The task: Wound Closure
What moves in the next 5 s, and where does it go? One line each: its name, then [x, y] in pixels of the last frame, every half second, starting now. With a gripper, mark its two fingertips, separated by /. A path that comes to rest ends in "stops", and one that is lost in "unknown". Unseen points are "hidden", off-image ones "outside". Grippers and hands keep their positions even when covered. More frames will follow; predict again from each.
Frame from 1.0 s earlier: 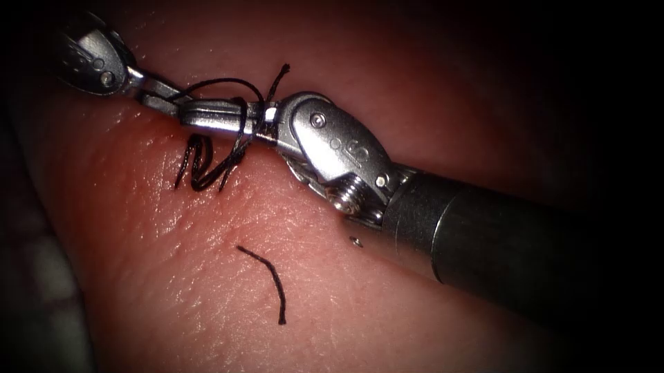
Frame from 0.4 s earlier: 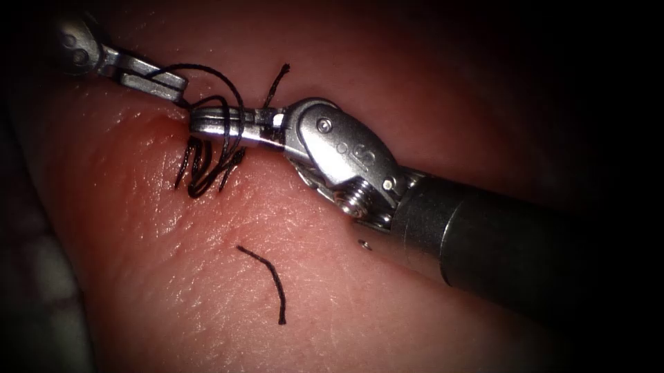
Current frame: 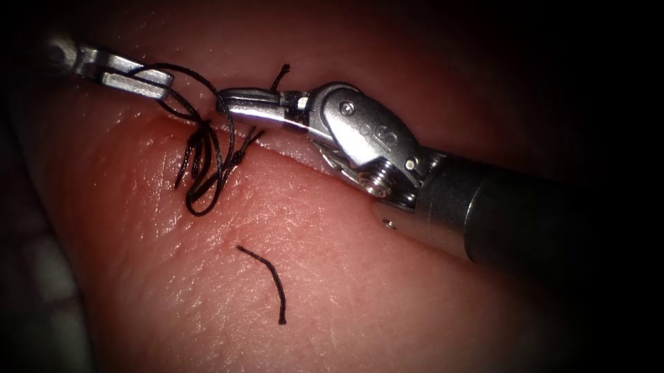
black suture thread: [213, 140] [213, 142] [216, 149] [218, 151] [212, 155] [203, 160] [202, 162] [202, 165] [204, 169] [213, 174] [219, 172]
left gripper: [166, 94]/[172, 80] [169, 97]/[175, 82] [186, 104]/[191, 90] [192, 108]/[197, 94] [188, 124]/[193, 111] [169, 173]/[176, 159] [178, 187]/[185, 171] [188, 195]/[195, 180] [200, 197]/[206, 181] [220, 188]/[227, 173] [227, 174]/[234, 158]
right gripper: [217, 104]/[220, 94] [195, 100]/[199, 91] [179, 104]/[183, 94] [163, 108]/[166, 97] [126, 109]/[129, 99] [138, 98]/[141, 88] [158, 81]/[165, 72] [180, 86]/[197, 75] [205, 125]/[242, 109] [224, 119]/[273, 102] [241, 111]/[284, 98]

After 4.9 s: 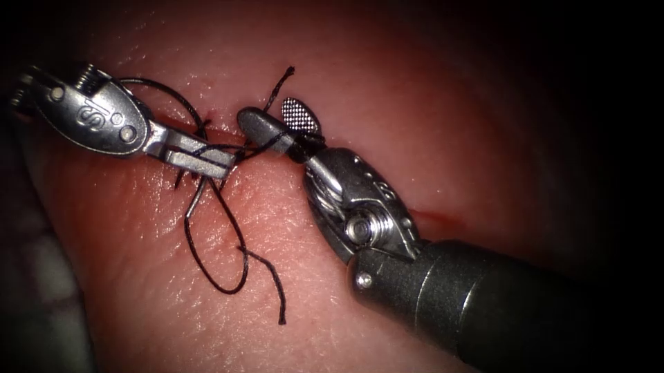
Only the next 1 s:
right gripper: [241, 113]/[287, 99] [240, 102]/[271, 92] [240, 91]/[255, 85]

